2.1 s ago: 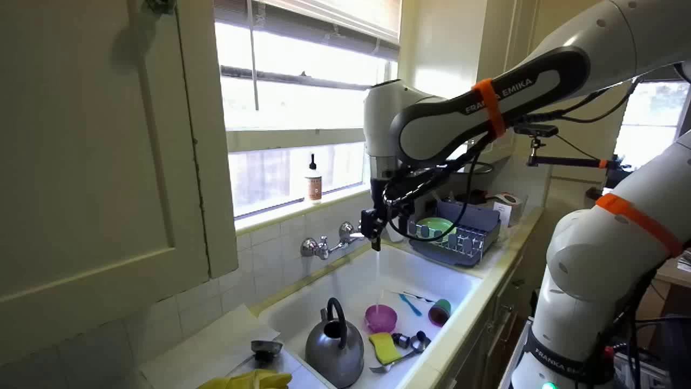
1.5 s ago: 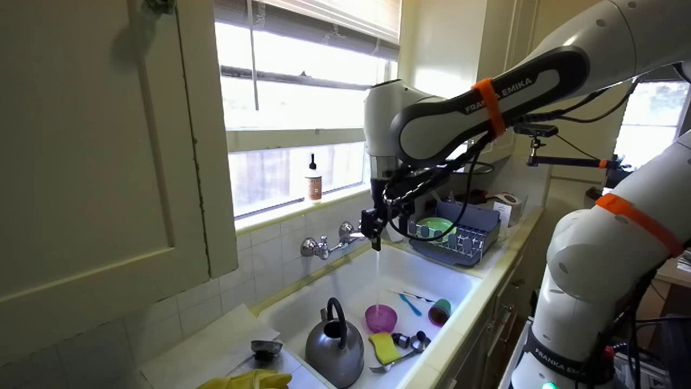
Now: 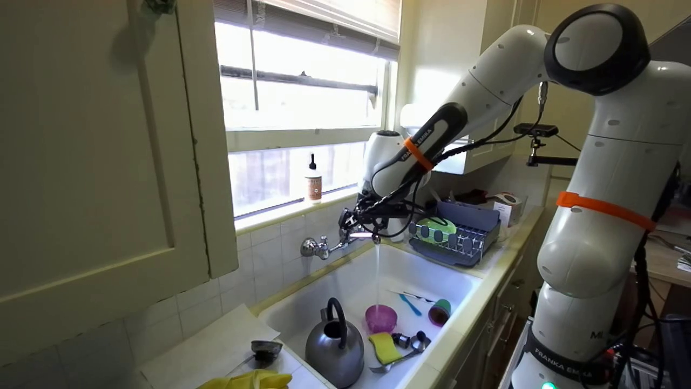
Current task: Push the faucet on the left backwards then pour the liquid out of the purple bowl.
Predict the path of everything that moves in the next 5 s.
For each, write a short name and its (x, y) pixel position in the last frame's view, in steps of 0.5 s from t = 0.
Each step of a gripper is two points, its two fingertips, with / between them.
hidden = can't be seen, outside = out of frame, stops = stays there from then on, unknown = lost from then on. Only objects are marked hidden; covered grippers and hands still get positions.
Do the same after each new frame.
gripper: (373, 238)/(348, 238) (374, 243)/(349, 242) (355, 252)/(330, 251) (347, 251)/(322, 249) (346, 253)/(322, 250) (344, 258)/(318, 256) (338, 259)/(312, 256) (335, 258)/(309, 255) (335, 258)/(309, 255) (346, 260)/(320, 260) (362, 261)/(337, 264)

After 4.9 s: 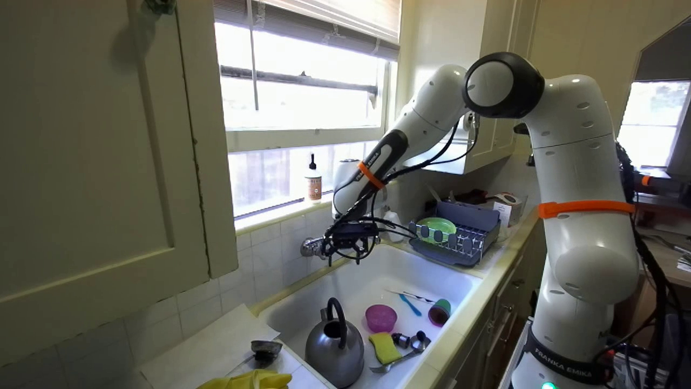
gripper: (358, 262)/(332, 265) (374, 255)/(350, 260) (391, 246)/(370, 252) (416, 236)/(399, 243) (423, 235)/(406, 242) (423, 235)/(406, 242) (437, 238)/(423, 246) (437, 245)/(423, 251) (431, 250)/(418, 255) (427, 265)/(415, 272) (415, 282)/(403, 288)

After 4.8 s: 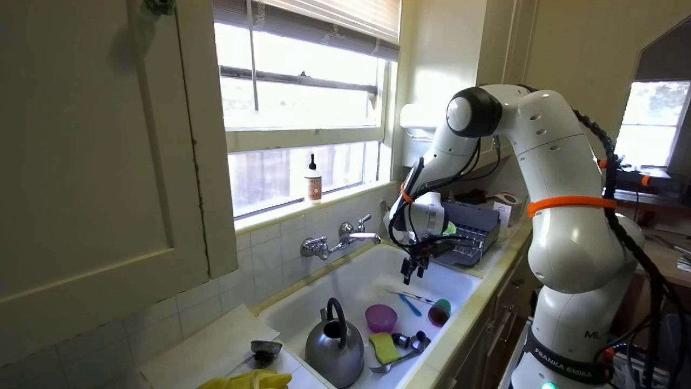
purple bowl: (380, 318) (380, 318) (380, 318) (380, 318) (380, 318) (380, 318) (379, 317) (377, 315) (380, 311) (389, 306) (395, 299)
gripper: (420, 277)/(408, 284) (412, 286)/(400, 294) (405, 291)/(393, 298) (403, 297)/(393, 305) (399, 300)/(388, 309) (393, 304)/(385, 312) (388, 311)/(386, 313) (386, 310)/(385, 311) (387, 305)/(387, 306) (396, 300)/(396, 300) (404, 290)/(403, 290)

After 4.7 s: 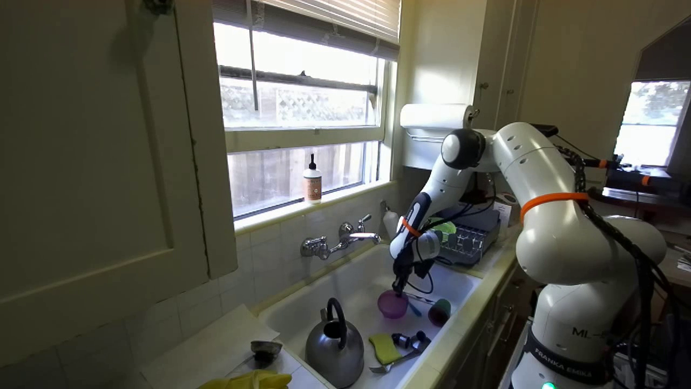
purple bowl: (392, 304) (396, 297) (400, 291) (404, 285) (402, 274) (404, 262) (408, 252) (412, 248) (414, 251) (417, 256) (420, 264)
gripper: (399, 297)/(399, 297) (405, 287)/(405, 288) (406, 280)/(406, 281) (407, 273)/(407, 274) (403, 262)/(403, 263) (402, 248)/(403, 249) (406, 236)/(406, 237) (408, 233)/(408, 234) (411, 236)/(411, 237) (415, 240)/(415, 241) (421, 250)/(421, 251)

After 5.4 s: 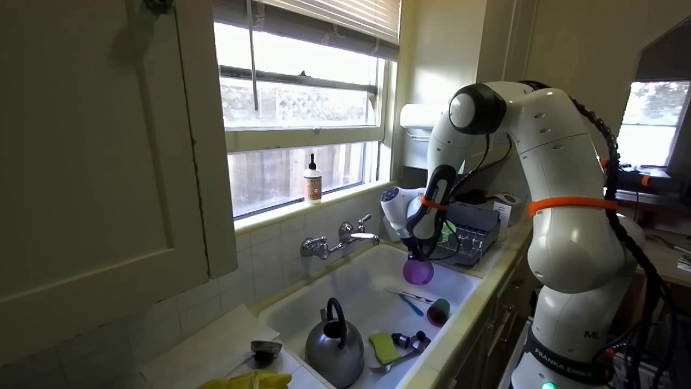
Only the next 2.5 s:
purple bowl: (418, 270) (402, 280) (395, 288) (393, 296) (392, 307) (392, 310)
gripper: (422, 258)/(422, 259) (412, 271)/(412, 272) (401, 286)/(401, 286) (402, 292)/(401, 292) (404, 295)/(402, 297) (407, 291)/(397, 297)

